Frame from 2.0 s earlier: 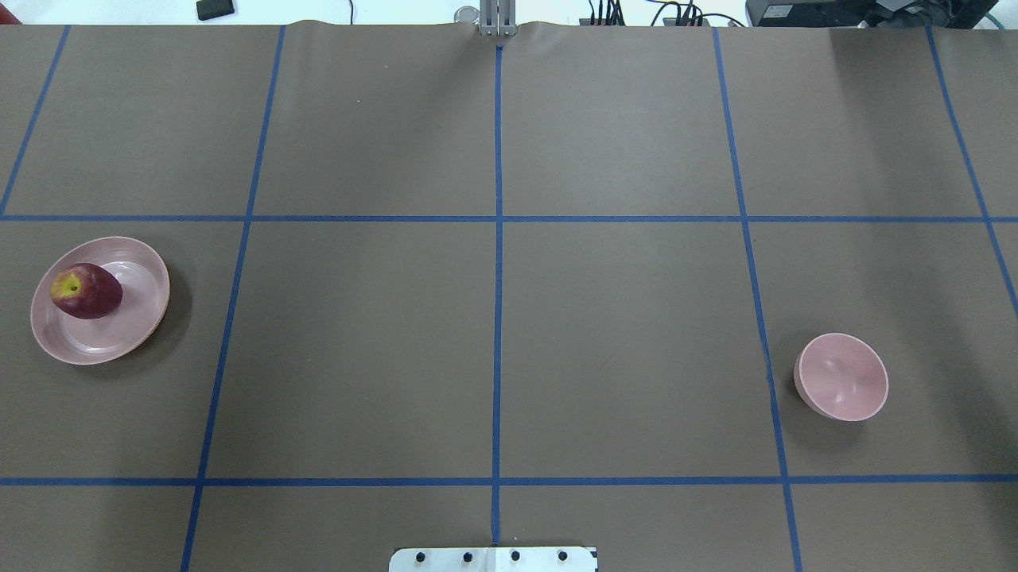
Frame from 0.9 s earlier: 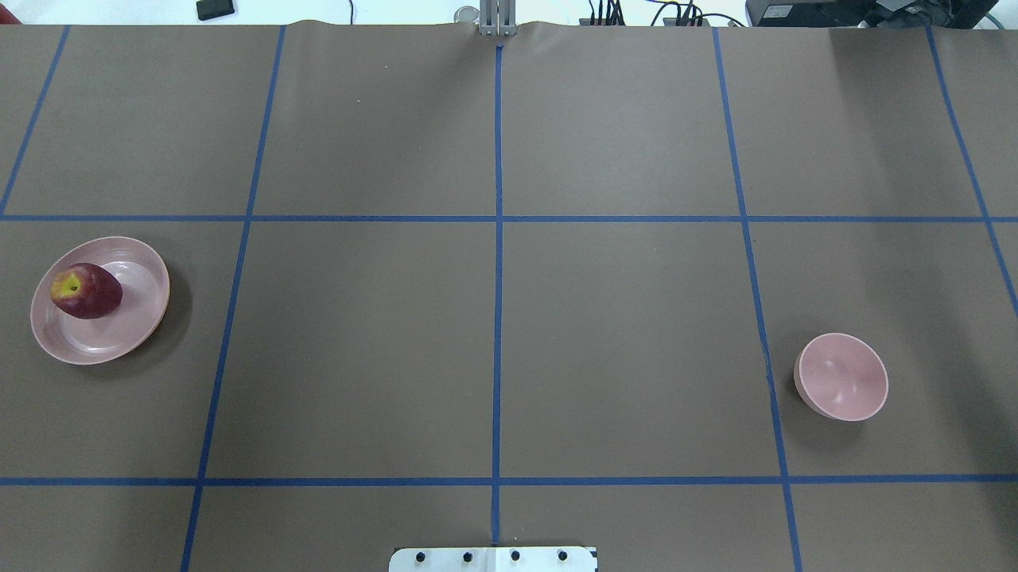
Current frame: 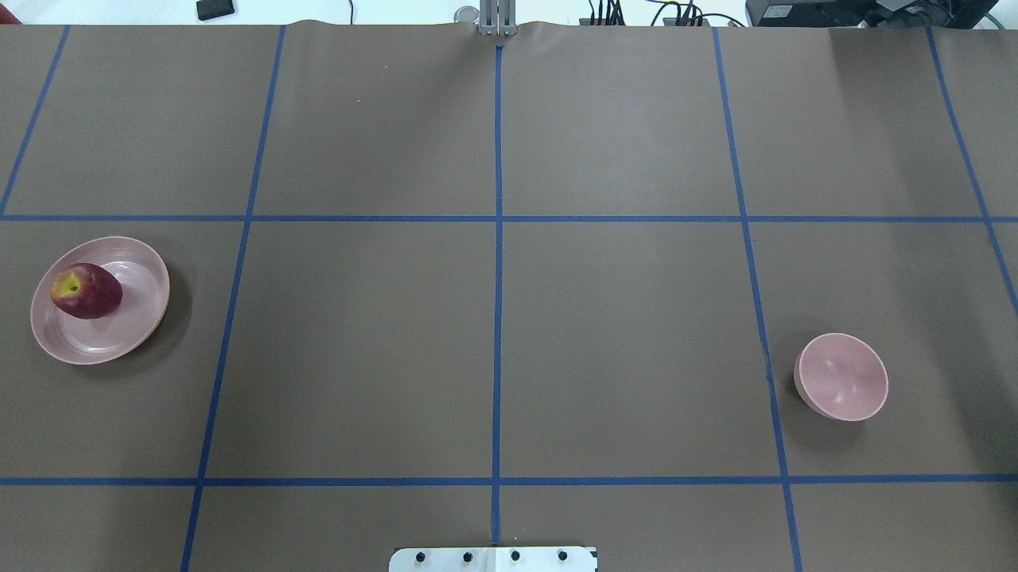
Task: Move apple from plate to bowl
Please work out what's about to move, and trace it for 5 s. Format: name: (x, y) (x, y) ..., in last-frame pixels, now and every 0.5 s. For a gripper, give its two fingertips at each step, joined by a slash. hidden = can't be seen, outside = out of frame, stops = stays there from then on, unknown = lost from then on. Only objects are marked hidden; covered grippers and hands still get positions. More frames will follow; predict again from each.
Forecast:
small pink bowl: (840, 377) (840, 377) (840, 377) (840, 377) (840, 377) (840, 377) (840, 377) (837, 377) (810, 367) (692, 304) (593, 248)
robot's right gripper: outside outside outside outside (955, 278)/(1009, 276) (898, 326)/(950, 324) (852, 365)/(900, 357) (851, 367)/(874, 364) (847, 369)/(849, 369) (734, 313)/(736, 313) (596, 243)/(598, 244)

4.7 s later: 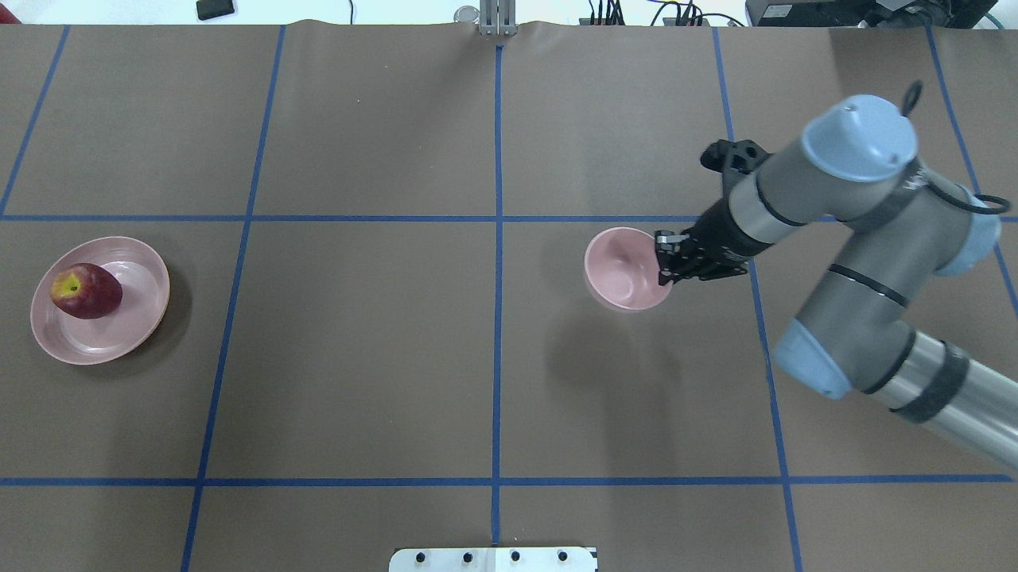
small pink bowl: (627, 268) (567, 232) (507, 195) (500, 206) (501, 216) stops
robot's left gripper: outside outside outside outside outside outside outside/(48, 279) (39, 284)/(99, 282) (47, 283)/(107, 281) (56, 281)/(114, 279) (57, 283)/(115, 281)
robot's right gripper: (658, 278)/(660, 279) (565, 223)/(567, 224) (542, 211)/(544, 212) (535, 222)/(537, 223) (521, 221)/(545, 229) (603, 185)/(659, 208) (842, 216)/(899, 226) (935, 270)/(993, 269) stops

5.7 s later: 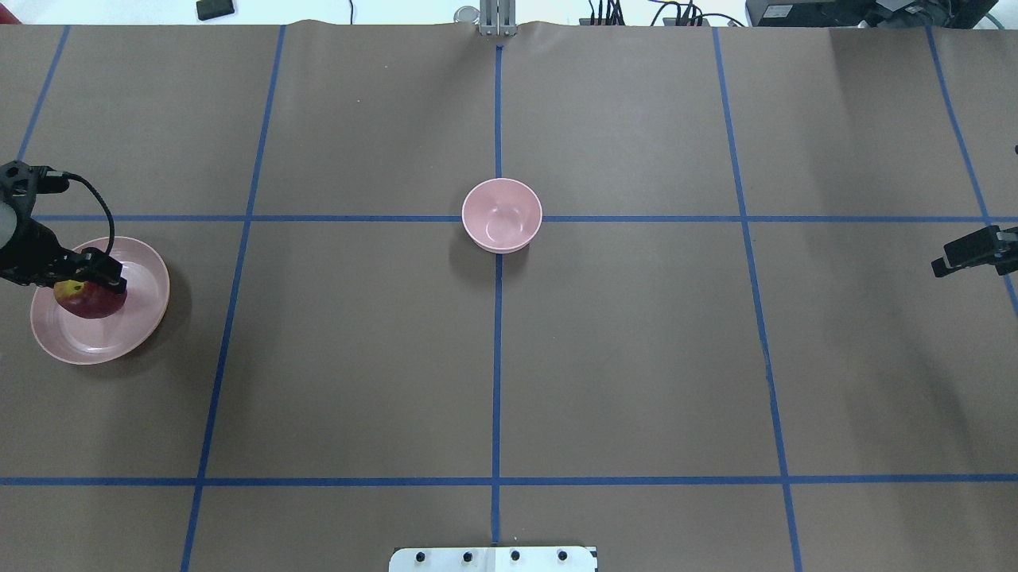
red apple: (91, 292) (227, 257) (364, 222) (471, 193) (505, 191) (503, 207) (501, 217) stops
robot's left gripper: (74, 289)/(122, 288) (123, 253)/(175, 245) (334, 231)/(389, 218) (463, 192)/(515, 179) (480, 192)/(529, 181) (478, 210)/(526, 200) (477, 217)/(525, 209) (472, 216)/(528, 208) (439, 215)/(499, 207) (244, 232)/(310, 235) outside/(57, 239)

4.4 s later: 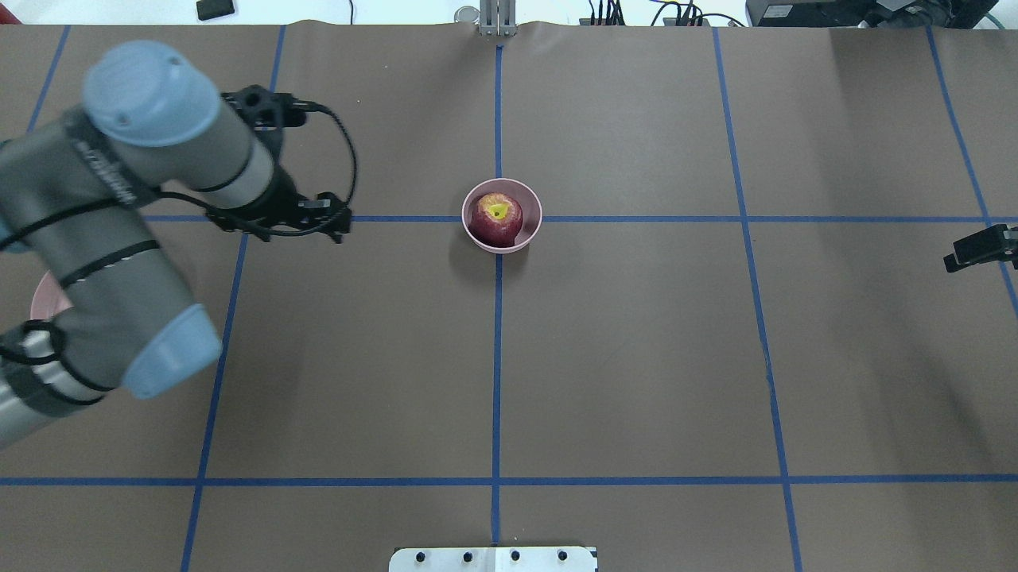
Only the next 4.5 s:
robot's left gripper: (277, 232)/(342, 233) (20, 216)/(85, 234) outside outside outside outside outside outside stops
robot's right gripper: (950, 265)/(1011, 262) (950, 265)/(1011, 261) (949, 264)/(1010, 260) (949, 266)/(1011, 262) (939, 254)/(999, 249) (937, 231)/(999, 227) (949, 238)/(1011, 236) stops

